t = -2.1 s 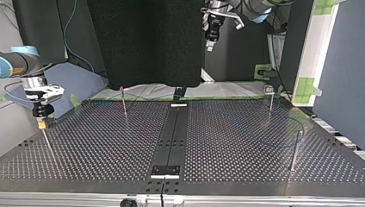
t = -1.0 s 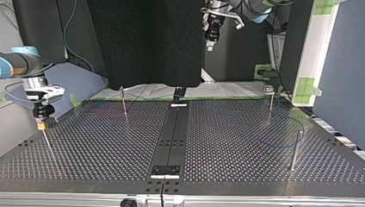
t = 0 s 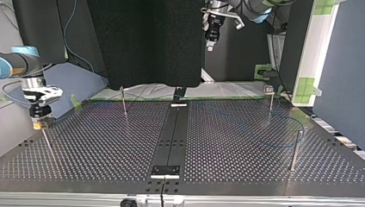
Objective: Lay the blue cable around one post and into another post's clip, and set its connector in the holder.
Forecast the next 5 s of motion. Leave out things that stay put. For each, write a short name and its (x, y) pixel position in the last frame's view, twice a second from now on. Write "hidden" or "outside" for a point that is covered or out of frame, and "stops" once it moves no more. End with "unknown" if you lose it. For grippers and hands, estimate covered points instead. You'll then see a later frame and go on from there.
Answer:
robot's left gripper: (209, 48) (209, 48) (208, 48) (205, 51) (204, 58) (209, 59) (209, 59) (211, 61) (213, 61) stops
robot's right gripper: (43, 123) (37, 122) (31, 112) (30, 112) (44, 107) (84, 87) (98, 86) (117, 82) (132, 80) (149, 73) (152, 71)

